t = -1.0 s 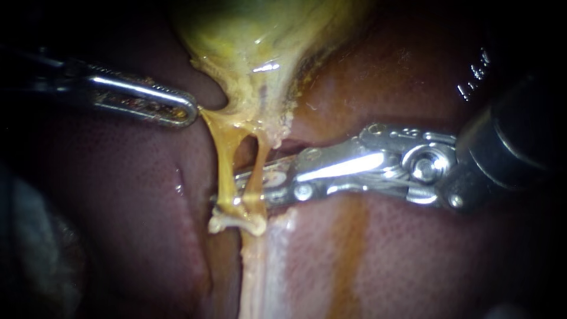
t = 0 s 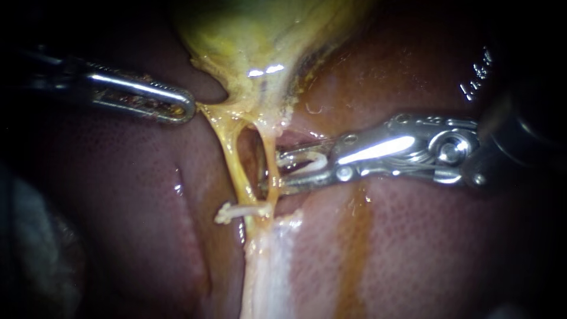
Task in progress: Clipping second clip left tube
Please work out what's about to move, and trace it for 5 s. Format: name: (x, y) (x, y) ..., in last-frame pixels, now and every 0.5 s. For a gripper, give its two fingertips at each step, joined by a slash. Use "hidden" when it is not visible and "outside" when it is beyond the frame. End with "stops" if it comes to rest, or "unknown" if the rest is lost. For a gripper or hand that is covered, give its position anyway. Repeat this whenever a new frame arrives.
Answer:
white surgical clip: (299, 168) (333, 169) (323, 186) (286, 183) (284, 189) (273, 198) (257, 208) (240, 218) (233, 219) (231, 212) (230, 206)
white surgical clip: (243, 212) (242, 212) (242, 212) (242, 212) (242, 212) (241, 216) (238, 220) (234, 225) stops
right gripper: (271, 157)/(260, 189) (305, 153)/(297, 191) (289, 168)/(283, 214) (254, 167)/(244, 213) (256, 177)/(243, 214) (245, 186)/(233, 221) (227, 195)/(216, 231) (209, 204)/(199, 242) (200, 206)/(193, 239) (197, 205)/(193, 228) (195, 203)/(194, 217)

